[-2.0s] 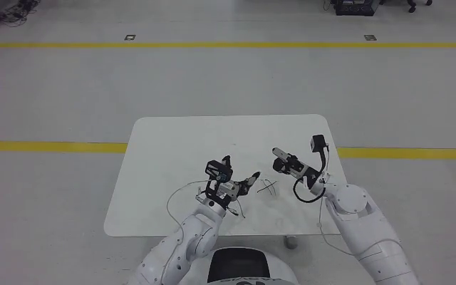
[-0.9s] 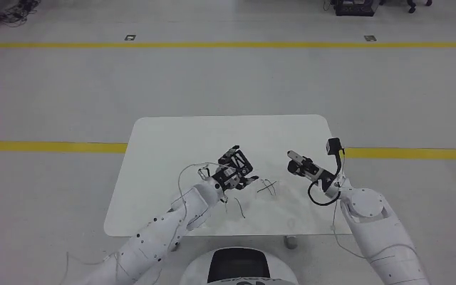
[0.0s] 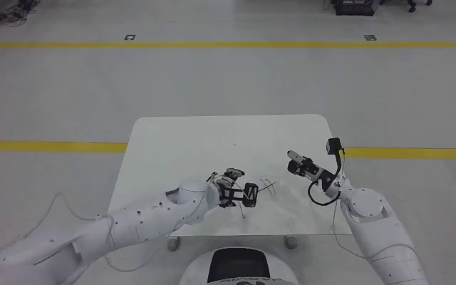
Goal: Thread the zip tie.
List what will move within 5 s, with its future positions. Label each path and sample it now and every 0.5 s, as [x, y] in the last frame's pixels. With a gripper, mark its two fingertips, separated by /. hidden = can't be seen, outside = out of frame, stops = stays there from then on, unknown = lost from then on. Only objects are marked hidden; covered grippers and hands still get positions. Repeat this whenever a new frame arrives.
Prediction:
robot's left gripper: [238, 168]/[232, 205] [241, 174]/[236, 210] [242, 179]/[238, 214] [239, 174]/[239, 211] [205, 167]/[216, 206] [185, 166]/[205, 205] [186, 162]/[208, 201] [167, 147]/[200, 187] [159, 148]/[194, 189] stops
robot's right gripper: [289, 152]/[290, 163] [289, 152]/[290, 163] [289, 152]/[290, 163] [289, 152]/[290, 163] [289, 152]/[290, 163] [259, 164]/[282, 165] [255, 169]/[282, 167] [255, 169]/[282, 167] [242, 182]/[273, 170] [235, 190]/[266, 176] [229, 203]/[258, 184]

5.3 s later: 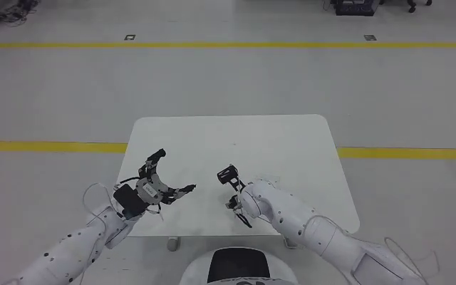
black zip tie: hidden hidden hidden hidden hidden hidden hidden hidden hidden [242, 202] [256, 194]
robot's right gripper: [225, 207]/[255, 188] [223, 207]/[253, 190] [224, 207]/[255, 194] [225, 211]/[253, 197] [236, 205]/[241, 203] [234, 205]/[240, 202] [239, 206]/[241, 205] [238, 207]/[242, 205] [240, 206]/[240, 206] [240, 201]/[240, 201] [256, 192]/[256, 192]

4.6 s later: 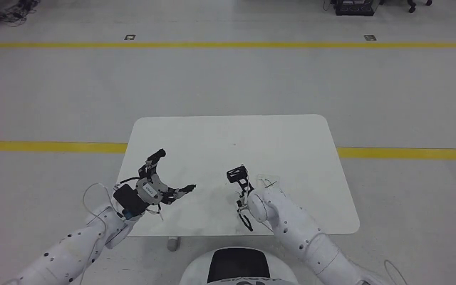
black zip tie: [242, 202] [259, 192] [260, 187] [261, 182] [263, 181] [265, 182] [261, 182] stops
robot's left gripper: [159, 148]/[194, 189] [159, 148]/[194, 189] [159, 148]/[194, 189] [159, 148]/[194, 189] [159, 148]/[194, 189] [159, 148]/[194, 189] [159, 148]/[194, 189] [213, 157]/[237, 210] [227, 161]/[247, 212] [213, 149]/[232, 190] [208, 151]/[229, 188]
robot's right gripper: [243, 199]/[243, 198] [258, 191]/[258, 191] [259, 182]/[259, 182] stops

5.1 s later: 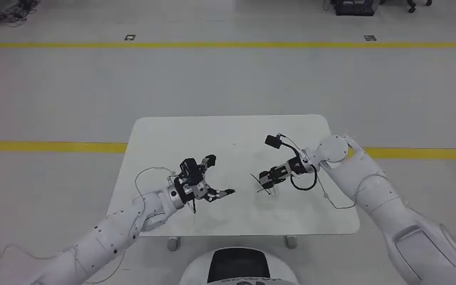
black zip tie: [261, 184] [261, 184] [259, 187] [256, 190] stops
robot's left gripper: [214, 155]/[234, 193] [218, 159]/[239, 190] [228, 167]/[249, 196] [232, 171]/[252, 191] [236, 174]/[256, 191] [240, 178]/[259, 190] [238, 177]/[256, 187] [245, 177]/[256, 183] [248, 178]/[256, 182] [252, 180]/[254, 181] [253, 180]/[253, 180]
robot's right gripper: [259, 183]/[259, 183] [260, 183]/[260, 183] [258, 186]/[258, 186] [255, 189]/[255, 189] [253, 190]/[253, 190] [251, 189]/[251, 189] [252, 190]/[252, 190] [253, 189]/[253, 189] stops

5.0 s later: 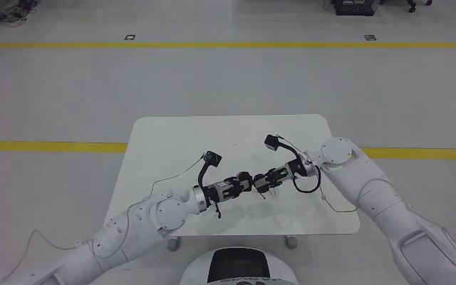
black zip tie: [254, 187] [251, 181] [242, 171] [234, 159] [231, 157] stops
robot's left gripper: [253, 180]/[253, 180] [247, 174]/[248, 174] [239, 164]/[239, 164] [224, 152]/[224, 152] stops
robot's right gripper: [254, 186]/[254, 186] [256, 180]/[262, 183] [257, 177]/[264, 179] [271, 168]/[262, 175] [269, 164]/[258, 175] [266, 154]/[252, 171] [259, 152]/[249, 171] [257, 150]/[247, 169] [249, 149]/[242, 168] [244, 155]/[241, 164] [241, 157]/[240, 160]

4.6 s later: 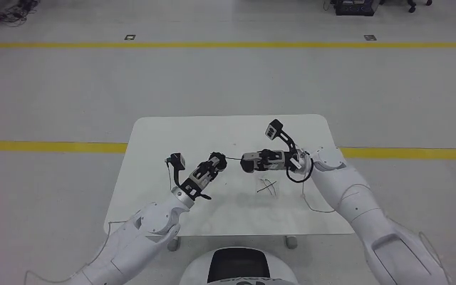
black zip tie: [230, 159] [230, 159] [230, 158] [230, 158] [231, 159] [233, 155] [235, 156] [238, 163] [237, 167] [240, 171] [239, 172]
robot's left gripper: [222, 155]/[222, 155] [222, 155]/[222, 155] [222, 155]/[222, 155] [222, 155]/[222, 155] [222, 155]/[222, 155] [222, 163]/[219, 149] [224, 168]/[228, 153] [220, 174]/[226, 159] [227, 183]/[225, 160] [234, 178]/[230, 151] [235, 177]/[233, 150]
robot's right gripper: [244, 156]/[241, 164] [241, 157]/[240, 160] [240, 156]/[239, 159] [240, 157]/[240, 159] [241, 158]/[241, 158] [244, 155]/[244, 156] [247, 156]/[247, 156] [249, 162]/[249, 163] [250, 165]/[250, 165] [252, 170]/[251, 170] [250, 170]/[250, 171]

